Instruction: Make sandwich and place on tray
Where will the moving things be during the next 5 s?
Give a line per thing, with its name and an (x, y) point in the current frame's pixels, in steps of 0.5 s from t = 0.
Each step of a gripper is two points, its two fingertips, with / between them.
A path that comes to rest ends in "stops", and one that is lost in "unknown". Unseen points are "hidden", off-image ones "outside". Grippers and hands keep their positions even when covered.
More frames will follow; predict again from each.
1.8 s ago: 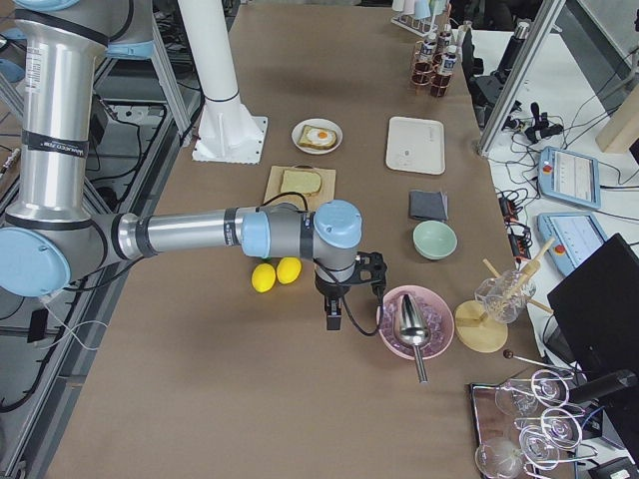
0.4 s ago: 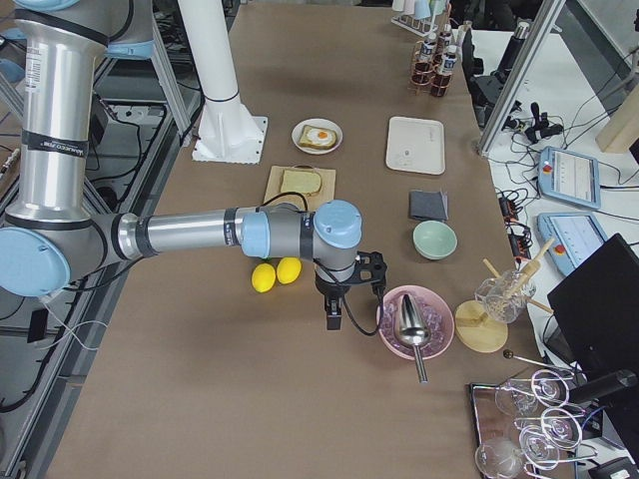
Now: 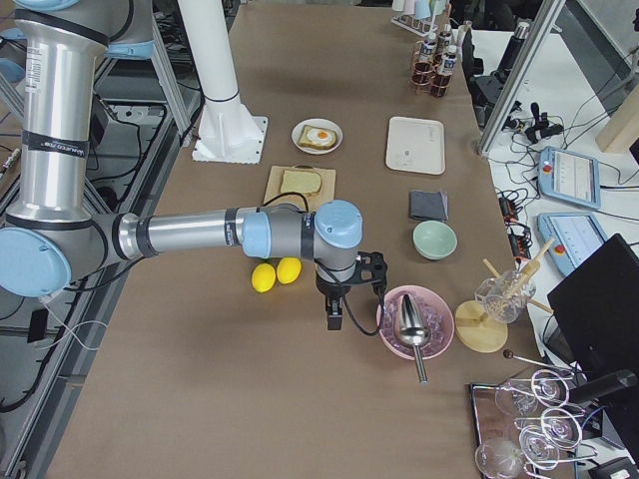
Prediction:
robot's right gripper: (331, 290)/(333, 324) (332, 290)/(334, 324) (333, 287)/(335, 321) (333, 277)/(336, 310) (330, 250)/(336, 281) (329, 216)/(333, 245) (322, 186)/(321, 212) (313, 169)/(310, 192) (307, 174)/(304, 193) (302, 180)/(299, 197) (300, 183)/(297, 197)

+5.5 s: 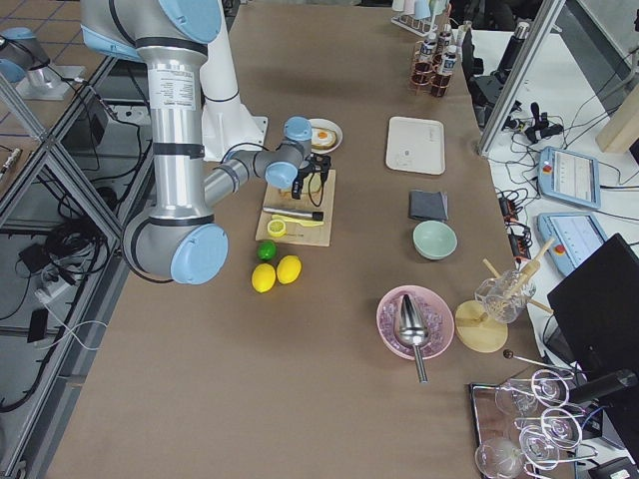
plain bread slice: (301, 183) (302, 176) (303, 169) (309, 154) (315, 138) (317, 133) stops
robot's right gripper: (299, 184)/(297, 198) (298, 189)/(297, 194) (300, 179)/(299, 181) (308, 153)/(308, 155) (315, 136)/(315, 137) (319, 129)/(318, 130) (316, 129)/(316, 130) (315, 130)/(315, 131) (315, 132)/(315, 133) (316, 128)/(313, 138) (320, 123)/(315, 143)

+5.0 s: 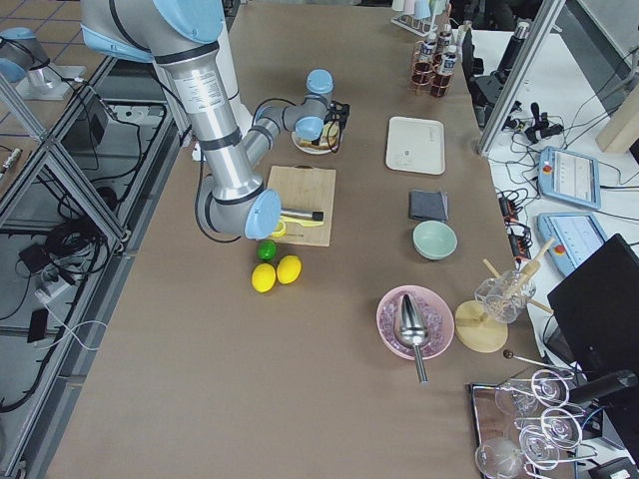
robot's left gripper: outside outside (353, 13)/(354, 20) (348, 40)/(348, 49) (335, 69)/(332, 79) (333, 96)/(329, 105) (331, 105)/(328, 112) (324, 112)/(321, 116) (321, 117)/(319, 121) (322, 120)/(320, 124) (320, 123)/(320, 124)
robot's right gripper: (320, 123)/(316, 143) (330, 137)/(324, 158) (337, 161)/(333, 182) (342, 198)/(341, 222) (335, 241)/(336, 268) (325, 260)/(327, 289) (321, 264)/(323, 294) stops

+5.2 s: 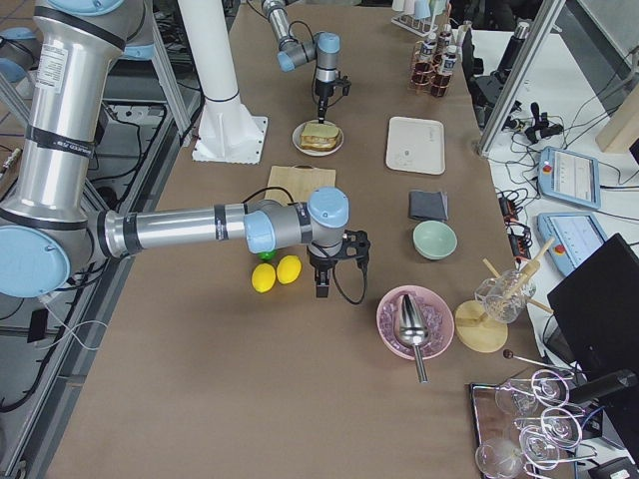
plain bread slice: (321, 131) (331, 126) (341, 122) (365, 120) (390, 119) (412, 119) (423, 126) (422, 129) (420, 132) stops
round white plate: (318, 138) (328, 134) (338, 130) (362, 127) (388, 125) (410, 125) (421, 132) (420, 135) (418, 138) stops
bread slice with fried egg: (318, 139) (329, 134) (340, 130) (364, 128) (390, 126) (412, 126) (423, 133) (422, 136) (420, 139) stops
robot's left gripper: (320, 123)/(320, 124) (323, 121)/(323, 122) (335, 116)/(335, 116) (362, 106)/(362, 107) (396, 104)/(396, 104) (414, 111)/(414, 111) (418, 113)/(418, 114) (416, 117)/(417, 117) (415, 120)/(415, 120) (416, 120)/(416, 122) (416, 112)/(417, 117)
robot's right gripper: (320, 262)/(320, 292) (318, 261)/(319, 291) (320, 260)/(320, 291) (322, 258)/(323, 288) (325, 254)/(327, 284) (329, 251)/(332, 281) (332, 248)/(336, 278) (333, 247)/(337, 276) (334, 245)/(338, 274) stops

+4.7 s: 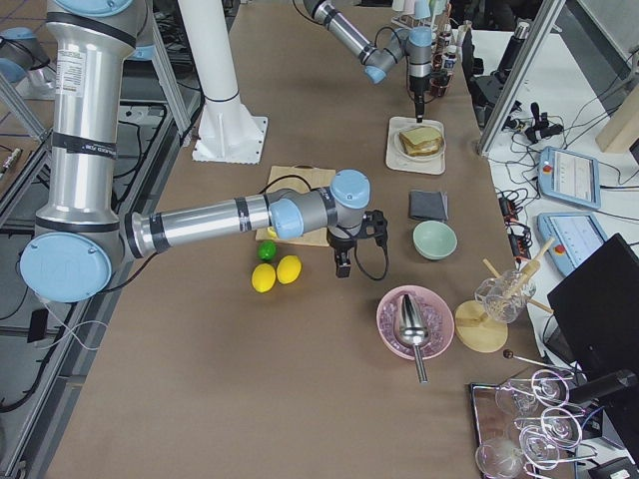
robot's left gripper: (416, 117)/(417, 122) (410, 99)/(412, 105) (396, 55)/(396, 61) (378, 10)/(375, 17) outside outside outside outside outside stops
robot's right gripper: (335, 244)/(339, 273) (338, 242)/(343, 271) (340, 241)/(344, 270) (340, 247)/(343, 276) (335, 264)/(338, 294) (333, 278)/(336, 310) (330, 288)/(333, 322) (326, 291)/(329, 325) (325, 291)/(327, 325) (325, 290)/(328, 324) (326, 296)/(329, 330)

